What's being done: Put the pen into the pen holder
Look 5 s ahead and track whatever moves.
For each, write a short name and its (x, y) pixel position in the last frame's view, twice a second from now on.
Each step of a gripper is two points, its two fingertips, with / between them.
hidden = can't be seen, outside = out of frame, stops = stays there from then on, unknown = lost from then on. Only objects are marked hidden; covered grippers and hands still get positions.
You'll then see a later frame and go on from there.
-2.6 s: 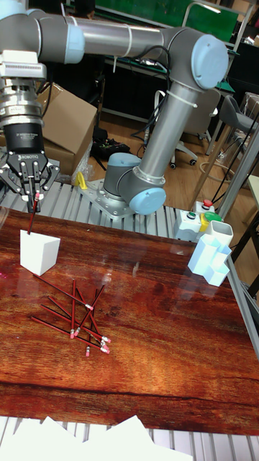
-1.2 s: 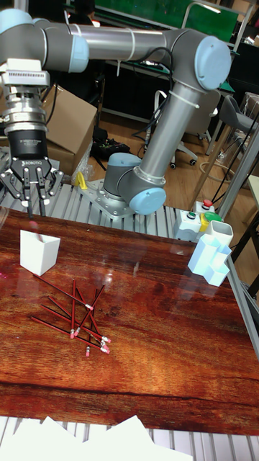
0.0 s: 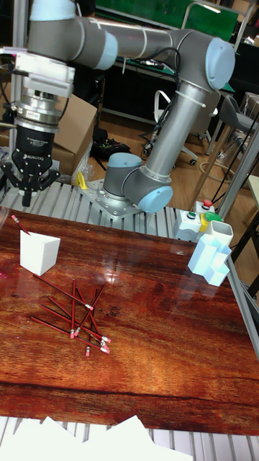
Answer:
black two-finger gripper: (25, 206)/(28, 206) (28, 198)/(31, 198) (41, 205)/(44, 205) (53, 213)/(56, 213) (65, 220)/(67, 219) (73, 226)/(75, 224) (75, 234)/(77, 233) (73, 244)/(76, 243) (72, 254)/(75, 252) (75, 259)/(78, 257) (74, 269)/(78, 266)

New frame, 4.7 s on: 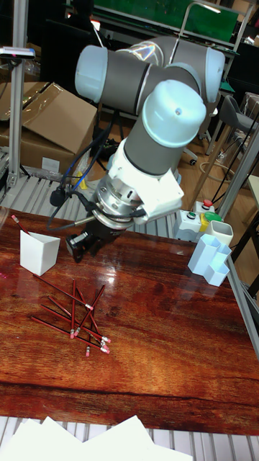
black two-finger gripper: (76, 261)/(79, 260) (72, 275)/(76, 271) (67, 288)/(73, 282) (64, 297)/(71, 290) (64, 298)/(71, 290) (63, 299)/(70, 291) (63, 299)/(70, 291) (63, 298)/(69, 290) (63, 297)/(69, 289) (63, 296)/(69, 290) (64, 296)/(68, 291)

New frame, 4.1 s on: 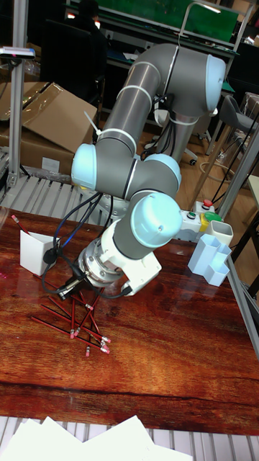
red pencil with pink eraser: (63, 292) (63, 292) (63, 292) (64, 292) (69, 289) (75, 286) (83, 288) (93, 297) (104, 307) (107, 304) (105, 293)
black two-finger gripper: (63, 297)/(69, 289) (63, 296)/(68, 290) (64, 296)/(67, 291) (65, 295)/(68, 291) (71, 292)/(74, 288) (76, 288)/(79, 285) (84, 290)/(87, 287) (94, 299)/(98, 296) (105, 309)/(109, 306) (108, 306)/(113, 303) (106, 295)/(111, 292)

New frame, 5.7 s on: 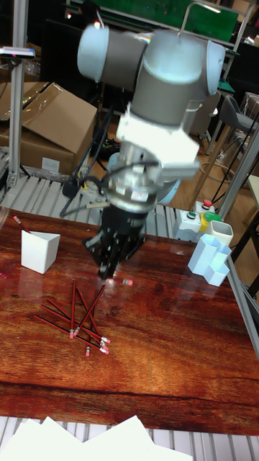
red pencil with pink eraser: (102, 278) (91, 242) (82, 213) (80, 202) (79, 191) (74, 191) (66, 194) (59, 197) (56, 196) (52, 195) (46, 197)
black two-finger gripper: (103, 279)/(109, 277) (90, 244)/(97, 241) (81, 216)/(87, 213) (79, 205)/(85, 201) (77, 193)/(83, 190) (72, 193)/(78, 190) (64, 196)/(70, 193) (57, 199)/(64, 196) (53, 197)/(60, 195) (49, 196)/(56, 194) (43, 198)/(50, 196)

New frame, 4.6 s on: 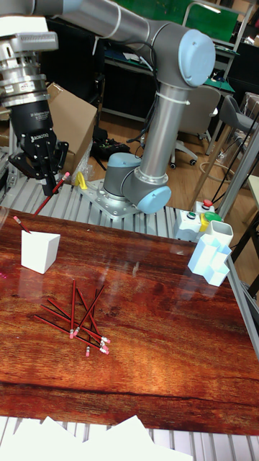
red pencil with pink eraser: (51, 195) (45, 198) (38, 201) (38, 202) (40, 203) (41, 207) (42, 211) (41, 215) (39, 218) (38, 221) (38, 221)
black two-finger gripper: (49, 196)/(55, 193) (42, 198)/(49, 196) (36, 201)/(42, 199) (35, 202)/(42, 201) (37, 203)/(44, 202) (38, 207)/(45, 206) (39, 212)/(47, 211) (37, 214)/(45, 213) (36, 217)/(43, 215) (34, 219)/(42, 218) (35, 218)/(42, 217)

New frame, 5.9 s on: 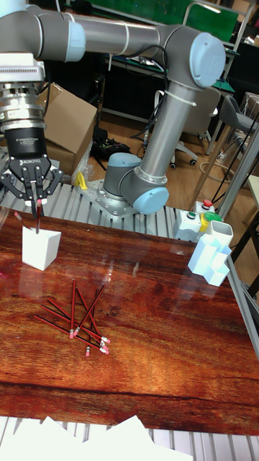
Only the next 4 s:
red pencil with pink eraser: (32, 231) (32, 229) (32, 228) stops
red pencil with pink eraser: (38, 220) (37, 219) (37, 219) (36, 219) (35, 219) (34, 220) (35, 223) (36, 226) (36, 226)
black two-finger gripper: (35, 218)/(42, 217) (34, 216)/(41, 215) (33, 215)/(41, 215) (33, 216)/(40, 215) (32, 214)/(39, 214) (31, 215)/(39, 214) (32, 218)/(39, 217) (32, 221)/(39, 221) (31, 222)/(38, 221)

